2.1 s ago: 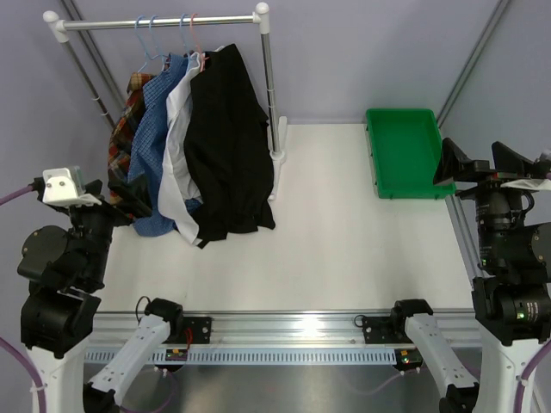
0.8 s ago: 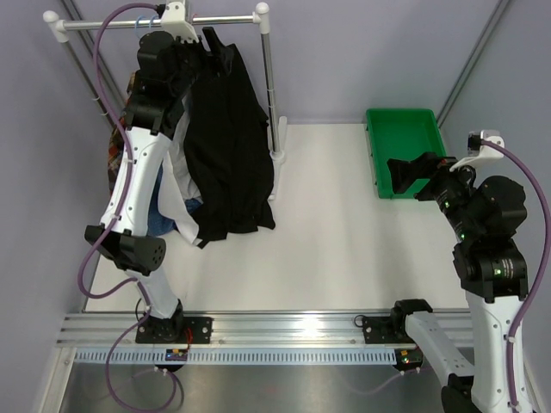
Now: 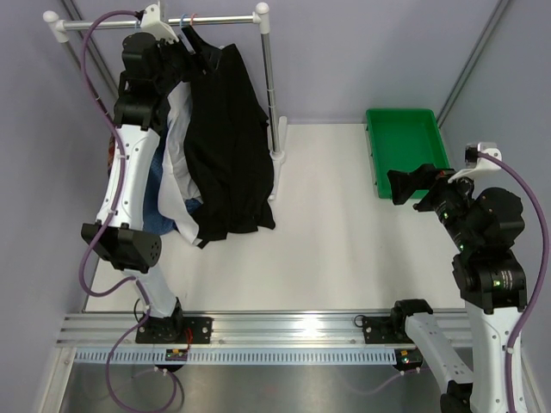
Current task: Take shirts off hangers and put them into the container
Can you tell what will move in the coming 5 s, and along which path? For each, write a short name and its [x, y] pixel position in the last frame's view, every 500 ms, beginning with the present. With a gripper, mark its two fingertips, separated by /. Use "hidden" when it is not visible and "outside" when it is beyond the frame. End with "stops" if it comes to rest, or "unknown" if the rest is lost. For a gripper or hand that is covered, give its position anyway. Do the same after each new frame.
black shirt: [228, 151] [228, 151] [230, 150] [232, 151] [232, 151] [232, 146] [228, 142] [224, 151] [221, 170] [232, 175] [254, 171]
pink hanger: [208, 73] [208, 73] [209, 73] [213, 73] [214, 73] [217, 71] [206, 61] [197, 79] [200, 119] [228, 125] [268, 121]
robot's left gripper: [197, 56]/[218, 50] [196, 61]/[217, 56] [203, 64]/[218, 61] [206, 52]/[214, 51] [207, 49]/[213, 47] [211, 47]/[212, 47] [206, 46]/[206, 46] [193, 50]/[195, 50] [186, 99]/[187, 99] [216, 90]/[217, 91] [277, 101]/[278, 101]
robot's right gripper: [391, 171]/[424, 171] [389, 173]/[422, 173] [389, 174]/[422, 174] [388, 175]/[422, 175] [388, 177]/[422, 176] [388, 177]/[421, 177] [387, 179]/[420, 178] [386, 180]/[418, 178] [376, 174]/[408, 170] [361, 129]/[390, 121] [326, 135]/[350, 126]

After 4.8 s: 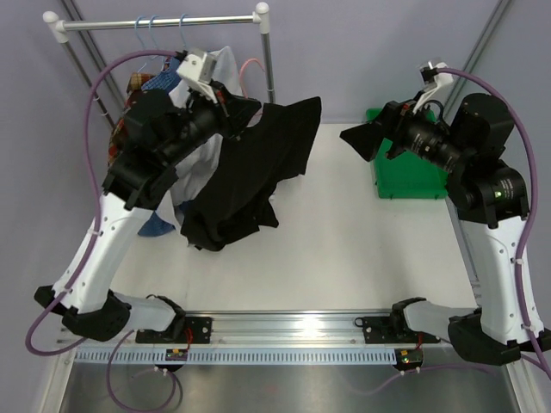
black shirt: [249, 175] [264, 165] [267, 162] [268, 161] [264, 159] [260, 159] [260, 161] [261, 164] [261, 167] [261, 170] [262, 172]
pink hanger: [261, 125] [281, 114] [285, 111] [284, 108] [279, 102] [274, 97] [273, 97] [273, 99] [272, 100] [273, 102] [275, 104]
robot's left gripper: [258, 101]/[259, 102] [289, 95]/[290, 95] [288, 89]/[290, 89] [288, 86]/[289, 86] [283, 84]/[284, 84] [268, 66]/[270, 66] [262, 65]/[263, 65] [264, 62]/[265, 62] [267, 67]/[268, 67] [272, 74]/[273, 74] [272, 72]/[273, 72]
robot's right gripper: [342, 133]/[366, 123] [299, 129]/[323, 127] [276, 129]/[298, 128] [274, 120]/[289, 119] [277, 128]/[277, 128] [285, 159]/[285, 159] [287, 174]/[287, 174] [287, 185]/[290, 184] [299, 182]/[316, 167] [273, 167]/[285, 144] [256, 175]/[256, 172]

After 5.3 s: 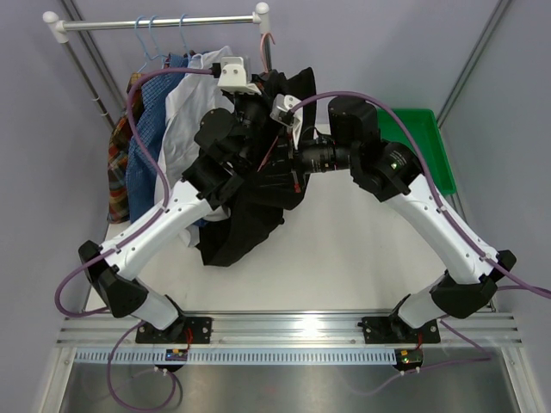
black shirt: [262, 174] [262, 174] [266, 179] [276, 189] [312, 180] [365, 159] [360, 195] [354, 219] stops
pink hanger: [275, 106] [273, 106] [256, 118] [217, 147] [197, 178] [191, 210] [201, 129] [212, 71] [220, 66] [221, 72] [224, 76]
robot's left gripper: [273, 71]/[274, 71] [275, 69]/[276, 69] [264, 68]/[265, 68] [230, 87]/[231, 87] [193, 155]/[194, 155] [196, 174]/[197, 174] [203, 111]/[204, 111] [208, 27]/[209, 27] [219, 35]/[220, 35] [219, 51]/[225, 51] [191, 59]/[227, 59]
robot's right gripper: [252, 182]/[252, 182] [244, 201]/[244, 201] [257, 211]/[257, 211] [311, 169]/[311, 169] [364, 69]/[364, 69] [434, 16]/[434, 16] [354, 139]/[354, 139] [337, 195]/[337, 195] [334, 200]/[334, 200] [335, 201]/[335, 201] [343, 211]/[343, 211]

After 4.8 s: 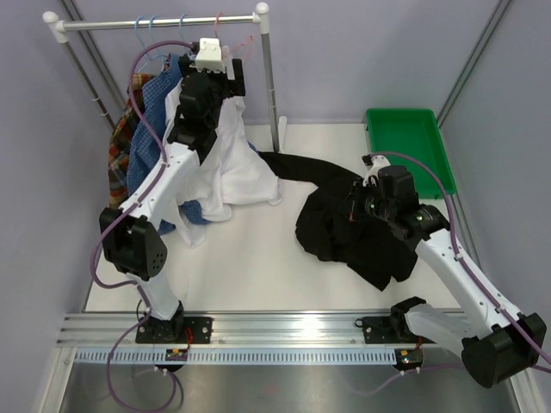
black shirt: [351, 220] [351, 223] [358, 174] [365, 126] [372, 77] [409, 83] [446, 90] [454, 91] [475, 94] [450, 95] [429, 105]
robot's left gripper: [202, 67]/[236, 68] [129, 65]/[175, 64] [148, 133]/[187, 136] [141, 138]/[181, 142] [145, 143]/[183, 146] [154, 151]/[190, 154] [163, 156]/[198, 159] [169, 159]/[203, 161] [172, 159]/[205, 161] [175, 163]/[208, 165] [175, 171]/[208, 172]
robot's right gripper: [340, 208]/[340, 208] [347, 228]/[353, 229] [334, 220]/[357, 230] [341, 185]/[341, 185] [430, 11]/[430, 11] outside outside outside outside outside [462, 28]/[463, 29]

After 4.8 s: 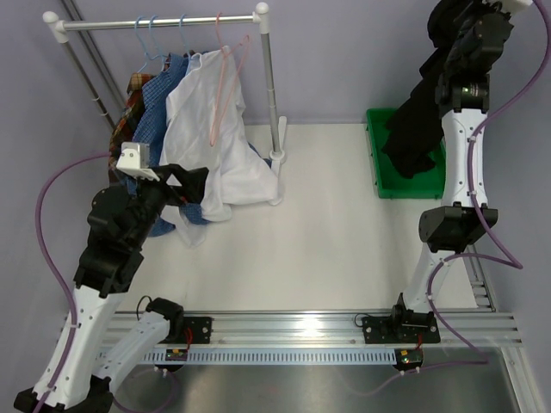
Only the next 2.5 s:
black shirt: [432, 99] [423, 118] [414, 144] [410, 157] stops
robot's left gripper: [174, 166]/[207, 168] [177, 173]/[208, 175] [175, 175]/[207, 176] [173, 180]/[204, 182] [166, 186]/[198, 188] [110, 182]/[152, 178]
robot's right gripper: outside [457, 47]/[458, 47] [430, 96]/[431, 96] [408, 133]/[412, 136] [414, 115]/[439, 131] [481, 116]/[525, 134]

